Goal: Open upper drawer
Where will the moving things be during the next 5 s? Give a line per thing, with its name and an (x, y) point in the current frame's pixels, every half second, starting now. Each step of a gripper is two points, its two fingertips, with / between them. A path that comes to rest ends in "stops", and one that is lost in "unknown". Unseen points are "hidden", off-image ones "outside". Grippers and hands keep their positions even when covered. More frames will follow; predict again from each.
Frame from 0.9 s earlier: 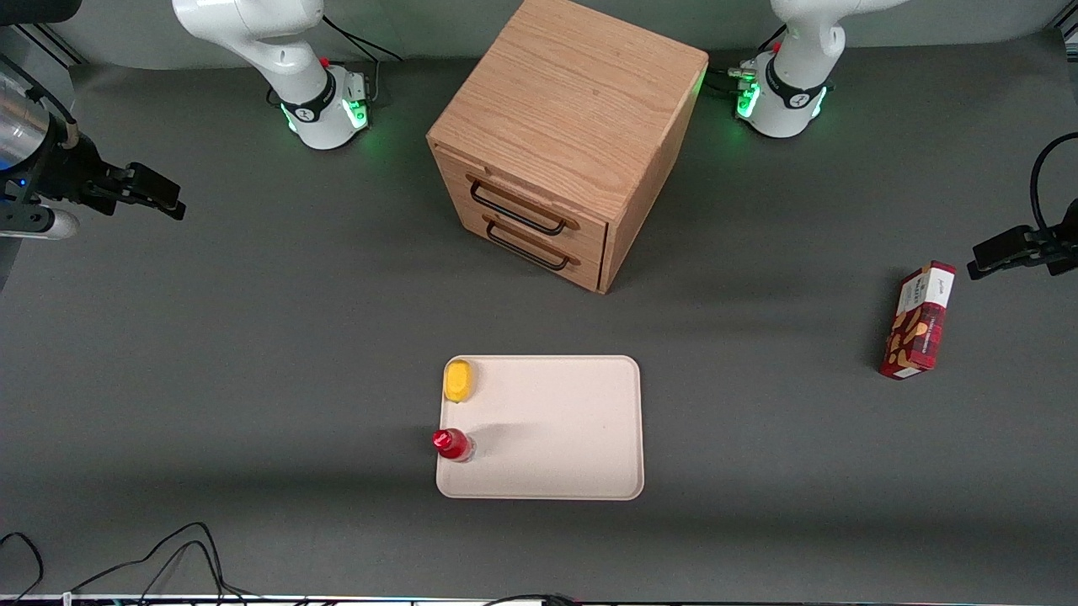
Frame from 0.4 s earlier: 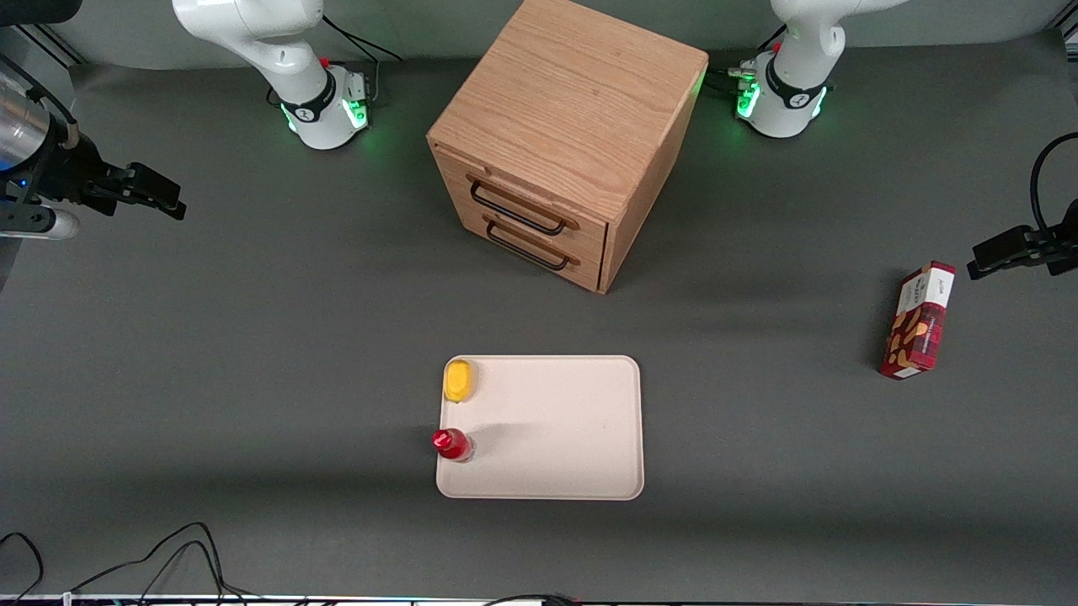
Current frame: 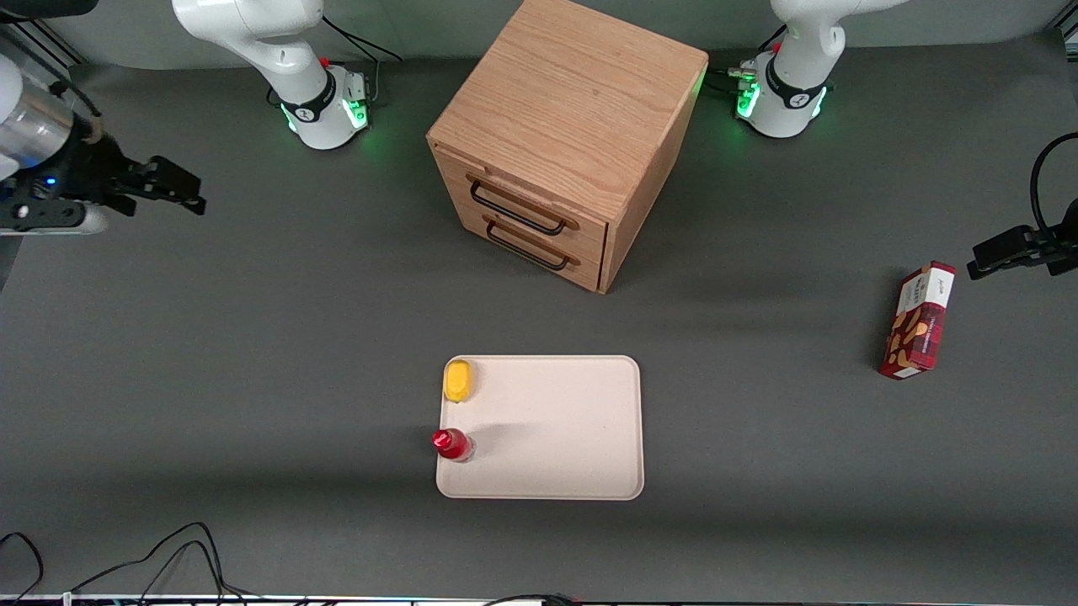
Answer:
upper wooden drawer with black handle: (549, 162) (549, 162) (549, 162) (549, 162) (549, 162) (547, 165) (544, 169) (541, 174) (531, 192) (520, 210) (510, 227)
gripper: (134, 210)/(198, 210) (220, 206)/(281, 185) (313, 213)/(360, 169) (417, 233)/(449, 186) (472, 238)/(501, 192) (488, 245)/(516, 201) (491, 256)/(519, 214) (483, 273)/(512, 231) (469, 297)/(501, 257) (454, 318)/(488, 279) (439, 335)/(473, 297)

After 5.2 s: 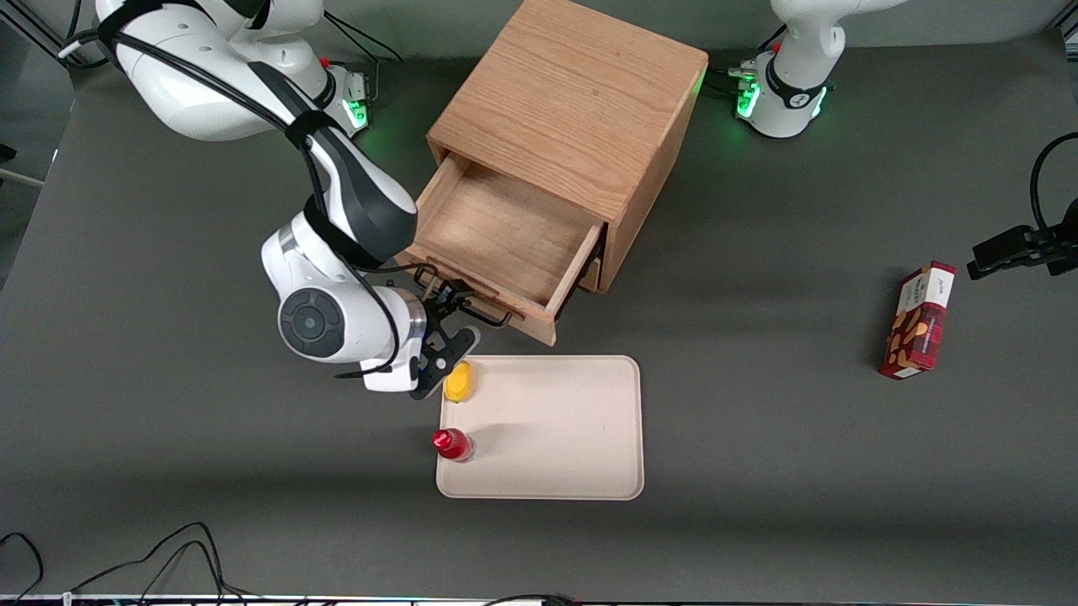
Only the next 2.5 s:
upper wooden drawer with black handle: (507, 232) (495, 252) (488, 261) stops
gripper: (430, 341)/(465, 303) (412, 361)/(447, 322) (396, 373)/(430, 333) (387, 374)/(422, 334) (344, 368)/(389, 319) (211, 311)/(277, 270)

